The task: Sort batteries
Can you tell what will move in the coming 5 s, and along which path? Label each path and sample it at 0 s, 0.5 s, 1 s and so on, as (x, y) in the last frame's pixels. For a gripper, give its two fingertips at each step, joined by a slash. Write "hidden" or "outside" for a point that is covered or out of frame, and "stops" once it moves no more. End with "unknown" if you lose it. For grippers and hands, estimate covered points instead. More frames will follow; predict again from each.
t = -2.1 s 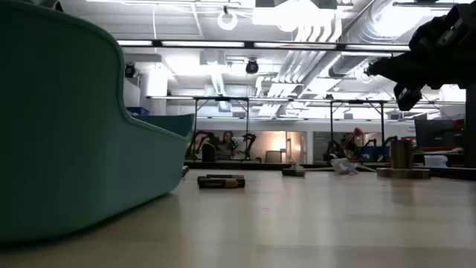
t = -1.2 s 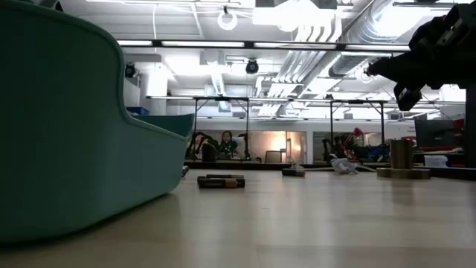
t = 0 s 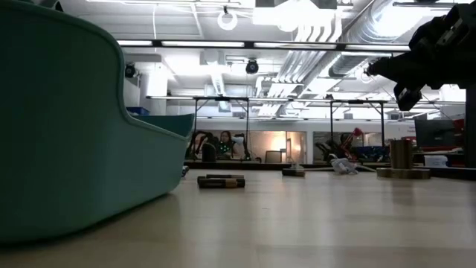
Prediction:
green plastic bin: (83, 128) (83, 128) (83, 128) (83, 128) (83, 128) (83, 128) (167, 135) (251, 141) (348, 148) stops
dark teal plastic bin: hidden hidden hidden hidden hidden hidden hidden (48, 100) (179, 141) stops
robot's left gripper: (125, 66)/(125, 66) (127, 49)/(127, 49) outside outside (77, 9)/(77, 9) outside outside (97, 178)/(97, 178) (198, 143)/(198, 143) (125, 64)/(125, 64) (11, 122)/(11, 122)
robot's right gripper: (373, 70)/(373, 70) (373, 70)/(373, 70) (373, 71)/(373, 71) (383, 1)/(383, 1) (317, 1)/(317, 1) (285, 18)/(285, 18) (288, 15)/(288, 15) (294, 2)/(294, 2) (308, 2)/(308, 2) (325, 33)/(325, 33) (409, 135)/(409, 135)

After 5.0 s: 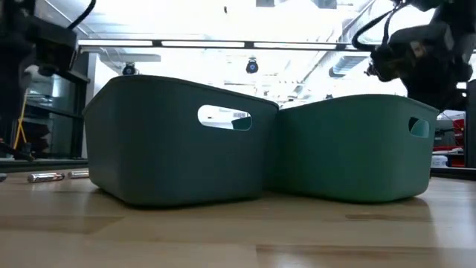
green plastic bin: (348, 148) (345, 148) (342, 148) (341, 151) (335, 150) stops
dark teal plastic bin: (179, 141) (182, 142) (184, 145) stops
robot's left gripper: (11, 122)/(11, 122) (76, 183)/(76, 183) (147, 179)/(147, 179) (127, 136)/(127, 136) (62, 129)/(62, 128) (72, 171)/(80, 168) (85, 178)/(86, 178) (180, 61)/(180, 60) (151, 79)/(155, 62) (60, 130)/(70, 132) (51, 170)/(64, 174)
robot's right gripper: (409, 135)/(409, 135) (384, 165)/(384, 165) (374, 174)/(374, 174) (380, 153)/(380, 153) (362, 129)/(362, 129) (359, 130)/(359, 130) (357, 130)/(357, 130) (356, 122)/(356, 122) (357, 121)/(357, 121) (351, 115)/(351, 115) (344, 110)/(344, 110)

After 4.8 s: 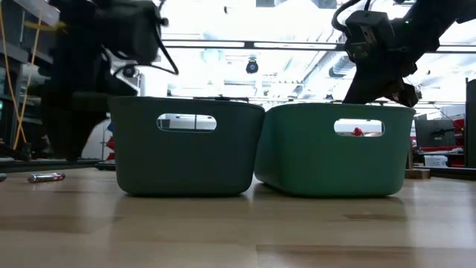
silver and black battery: (46, 177) (46, 177) (85, 126) (158, 66) hidden hidden hidden hidden hidden hidden hidden
silver and black battery: (1, 178) (1, 178) (1, 178) (1, 178) (1, 178) (7, 171) (39, 136) (59, 115) hidden hidden hidden
robot's left gripper: (61, 156)/(71, 162) (36, 185)/(53, 185) (70, 160)/(72, 160) (159, 90)/(161, 85) (43, 98)/(52, 91) outside outside (123, 77)/(124, 77) (182, 98)/(187, 90) (132, 145)/(148, 143) (132, 171)/(149, 170)
robot's right gripper: (344, 110)/(344, 110) (342, 109)/(342, 109) (338, 108)/(338, 108) (336, 108)/(336, 108) (335, 108)/(335, 108) (333, 109)/(333, 109) (332, 110)/(332, 110) (332, 110)/(332, 110) (329, 107)/(329, 107) (326, 104)/(326, 104) (325, 103)/(325, 103)

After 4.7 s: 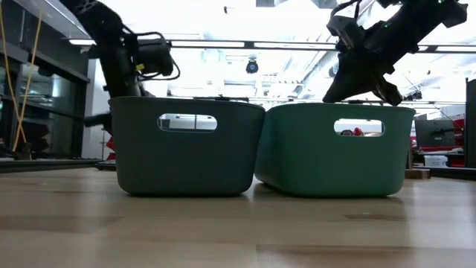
robot's left gripper: (136, 155)/(153, 151) (126, 180)/(143, 180) (153, 128)/(156, 127) (169, 97)/(170, 85) (174, 135)/(184, 133) (177, 168)/(188, 169) (189, 153)/(190, 153) (208, 84)/(208, 82) (212, 98)/(214, 94) (227, 137)/(230, 137) (227, 161)/(225, 163)
robot's right gripper: (325, 103)/(325, 103) (325, 103)/(325, 103) (325, 103)/(325, 103) (326, 104)/(326, 104) (325, 102)/(325, 102) (324, 102)/(324, 102) (325, 102)/(325, 102) (326, 102)/(326, 102) (292, 58)/(292, 58) (291, 34)/(291, 34) (295, 37)/(295, 37)

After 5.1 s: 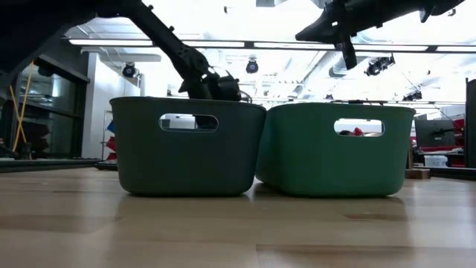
robot's left gripper: (223, 166)/(221, 168) (228, 168)/(226, 170) (236, 154)/(244, 153) (241, 158)/(251, 157) (244, 146)/(253, 143) (255, 153)/(255, 153) (290, 128)/(290, 128) (284, 143)/(284, 143) (303, 143)/(303, 143) (289, 160)/(289, 160) (278, 92)/(278, 92)
robot's right gripper: (296, 38)/(296, 38) (296, 38)/(296, 38) (297, 42)/(297, 42) (297, 45)/(297, 45) (300, 55)/(300, 55) (304, 68)/(304, 68) (303, 68)/(303, 68) (303, 67)/(303, 67) (305, 69)/(305, 69) (305, 66)/(305, 66) (306, 62)/(306, 62)

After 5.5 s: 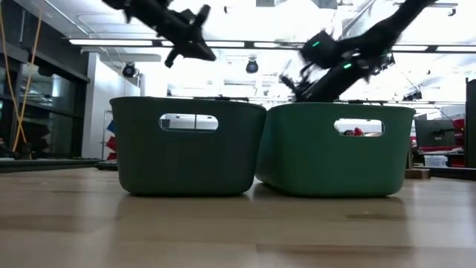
robot's left gripper: (216, 58)/(216, 58) (193, 39)/(193, 39) (195, 35)/(195, 35) (183, 23)/(183, 23) (183, 23)/(183, 23) (182, 27)/(182, 27) (182, 28)/(182, 28) (181, 30)/(181, 30) (181, 30)/(181, 30) (182, 26)/(182, 26) (183, 25)/(183, 25)
robot's right gripper: (279, 131)/(279, 131) (257, 157)/(257, 157) (248, 164)/(248, 164) (232, 140)/(232, 140) (224, 144)/(224, 144) (239, 138)/(241, 140) (235, 146)/(242, 149) (229, 159)/(237, 161) (228, 167)/(233, 168) (228, 158)/(228, 158) (237, 135)/(238, 135)

